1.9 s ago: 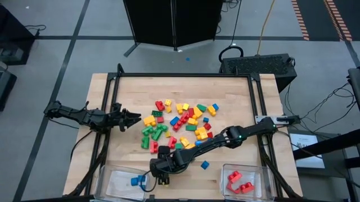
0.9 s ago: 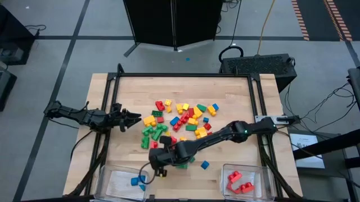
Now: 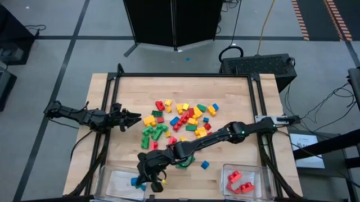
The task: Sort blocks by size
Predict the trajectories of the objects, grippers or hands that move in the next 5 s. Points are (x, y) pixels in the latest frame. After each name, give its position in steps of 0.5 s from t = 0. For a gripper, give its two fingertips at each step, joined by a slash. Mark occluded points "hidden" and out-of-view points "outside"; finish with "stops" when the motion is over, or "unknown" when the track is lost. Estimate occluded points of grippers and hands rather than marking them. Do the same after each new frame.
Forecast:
small green block: (138, 185) (140, 183) (142, 180) (143, 178) (143, 178) (143, 178) (143, 178) (143, 178) (143, 178) hidden (143, 178)
long green block: (182, 165) hidden hidden hidden hidden hidden hidden hidden (133, 169) (133, 179) (134, 189)
small blue block: (142, 187) (141, 189) (140, 190) (139, 191) (139, 191) (139, 191) (139, 191) (139, 191) (139, 191) (139, 191) (139, 196)
robot's right gripper: (135, 184)/(135, 184) (137, 185)/(134, 179) (178, 174)/(176, 165) (174, 175)/(173, 165) (175, 175)/(175, 165) (182, 167)/(182, 158) (182, 168)/(183, 161) (169, 165)/(170, 160) (128, 172)/(128, 166) (132, 184)/(131, 179) (133, 185)/(130, 173)

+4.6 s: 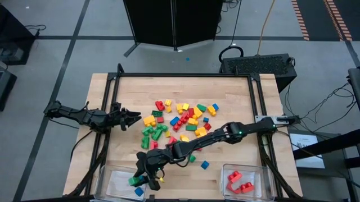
long green block: (134, 181) (133, 191) (128, 192) stops
robot's right gripper: (133, 184)/(132, 179) (132, 184)/(129, 170) (169, 166)/(168, 154) (181, 162)/(179, 150) (185, 159)/(179, 149) (189, 156)/(182, 149) (190, 154)/(187, 150) (180, 153)/(177, 148) (207, 163)/(208, 157) (244, 186)/(248, 181) (256, 181)/(261, 177)

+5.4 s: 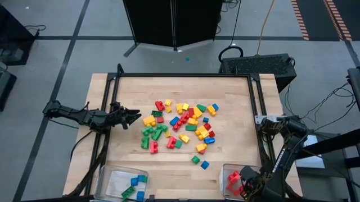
small green block: (195, 160) hidden hidden hidden hidden hidden hidden (145, 165) (139, 174) (137, 175) (138, 179)
robot's right gripper: (251, 185)/(261, 174) (208, 163)/(218, 155) (192, 166)/(200, 156) (191, 161)/(198, 151) (193, 162)/(198, 155) (192, 160)/(195, 157) (176, 158)/(179, 154) (141, 168)/(141, 163) (136, 177)/(135, 172) (135, 179)/(133, 174) (132, 187)/(130, 183)

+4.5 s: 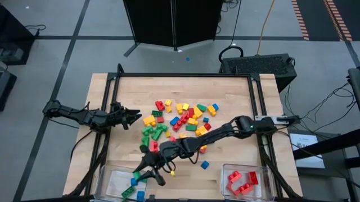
small green block: (137, 175) (138, 179) (139, 180) (131, 176) (128, 176) stops
robot's right gripper: (135, 179)/(133, 174) (132, 187)/(130, 183) (135, 186)/(132, 176) (153, 163)/(154, 152) (201, 173)/(197, 163) (205, 168)/(200, 160) (204, 167)/(198, 160) (205, 168)/(199, 162) (199, 165)/(193, 159) (201, 160)/(197, 154) (200, 161)/(199, 153)

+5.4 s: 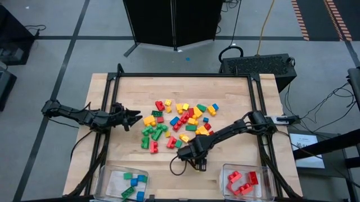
small blue block: hidden hidden hidden hidden hidden hidden hidden (155, 163) (140, 177) (139, 184) (143, 186)
robot's right gripper: (202, 160)/(202, 153) (203, 159)/(204, 151) (201, 157)/(204, 150) (199, 157)/(203, 151) (202, 158)/(207, 152) (202, 155)/(204, 153) (198, 156)/(200, 154) (149, 160)/(149, 157) (133, 180)/(132, 177) (138, 183)/(136, 174) (150, 151)/(149, 141)

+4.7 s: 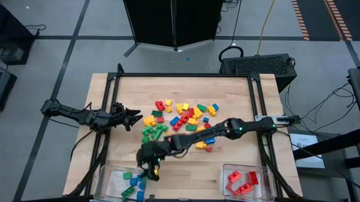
red studded block: hidden (172, 143) hidden hidden (173, 144) (178, 149) stops
robot's right gripper: (137, 176)/(136, 165) (155, 153)/(150, 144) (154, 154)/(148, 148) (156, 151)/(150, 147) (160, 146)/(157, 142) (157, 145)/(156, 141) (162, 141)/(156, 129) (163, 148)/(157, 138) (166, 143)/(164, 137) (168, 140)/(166, 135) (200, 163)/(200, 156)

